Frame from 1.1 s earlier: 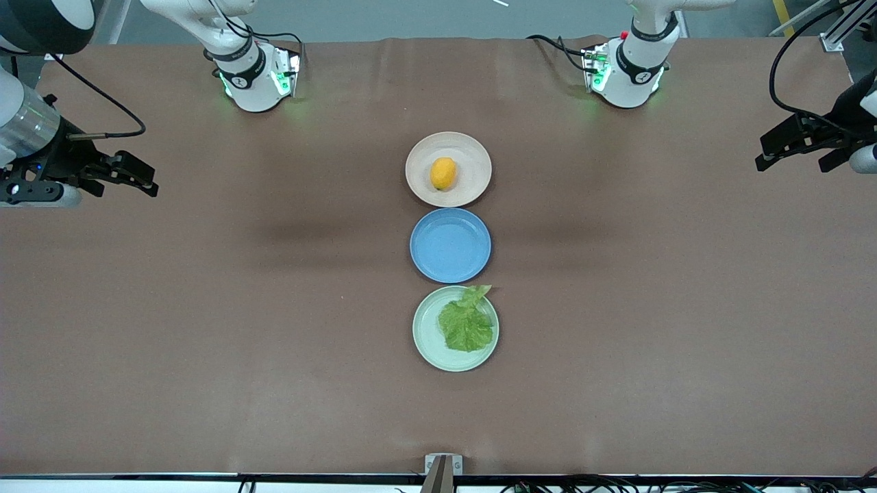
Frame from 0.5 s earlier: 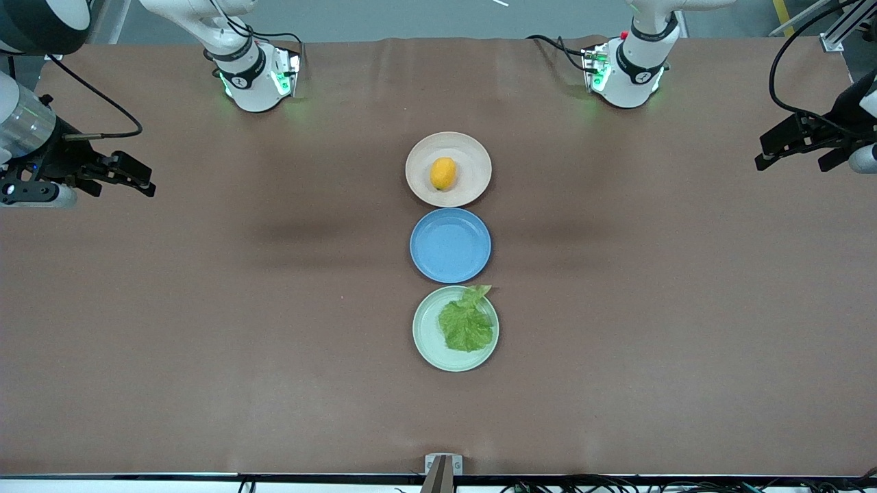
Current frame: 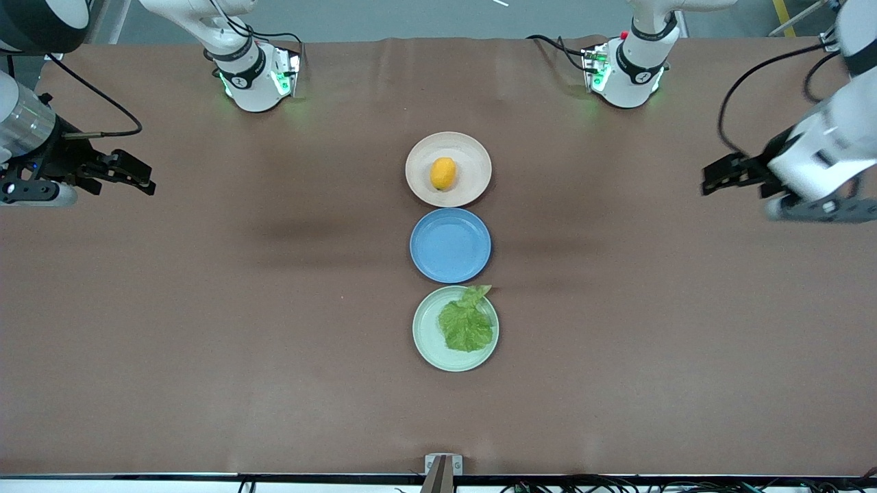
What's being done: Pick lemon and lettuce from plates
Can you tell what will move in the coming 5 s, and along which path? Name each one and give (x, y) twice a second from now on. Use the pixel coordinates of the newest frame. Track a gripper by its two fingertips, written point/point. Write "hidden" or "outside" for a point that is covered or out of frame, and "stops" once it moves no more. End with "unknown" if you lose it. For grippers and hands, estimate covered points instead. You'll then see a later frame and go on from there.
yellow lemon: (444, 173) (444, 173) (444, 173) (444, 173) (444, 173) (444, 173) (443, 174) (441, 177) (411, 201) (319, 245) (244, 278)
green lettuce leaf: (466, 322) (466, 322) (466, 322) (466, 322) (466, 322) (466, 322) (465, 323) (465, 324) (481, 327) (535, 311) (590, 287)
robot's left gripper: (701, 192)/(754, 195) (575, 247)/(620, 246) (487, 301)/(523, 289) (465, 324)/(494, 305) (466, 326)/(488, 311) (467, 326)/(486, 313) (472, 323)/(480, 318) (471, 322)/(472, 321) (474, 330)/(475, 330) (550, 315)/(551, 314) (599, 289)/(600, 289)
robot's right gripper: (102, 190)/(151, 190) (99, 192)/(148, 193) (131, 214)/(178, 214) (263, 187)/(304, 198) (390, 162)/(426, 171) (414, 164)/(448, 173) (425, 169)/(456, 178) (431, 172)/(453, 178) (412, 197)/(434, 205) (303, 243)/(329, 250) (224, 274)/(249, 278)

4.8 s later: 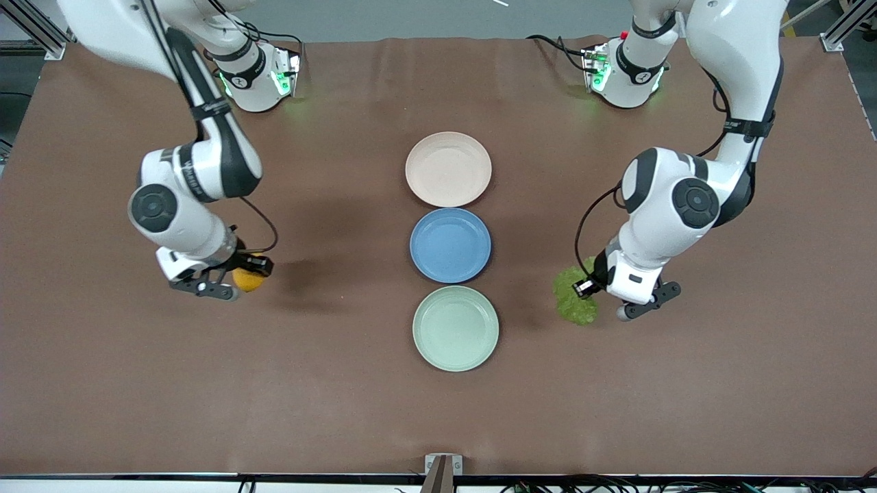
green lettuce leaf: (577, 293) (611, 277) (619, 270) stops
robot's left gripper: (582, 296)/(583, 295) (617, 279)/(618, 278) (629, 270)/(630, 270) (627, 271)/(640, 271) (636, 259)/(673, 260) (697, 209)/(743, 210) (729, 186)/(782, 189) (738, 185)/(792, 188) (744, 184)/(799, 187) (764, 183)/(821, 185) (765, 186)/(826, 188)
robot's right gripper: (239, 268)/(265, 273) (230, 276)/(254, 278) (231, 276)/(255, 278) (227, 274)/(258, 276) (186, 267)/(226, 269) (115, 246)/(166, 249) (108, 244)/(159, 247) (86, 238)/(134, 239) (98, 202)/(147, 203) (92, 183)/(142, 185) (89, 181)/(139, 183)

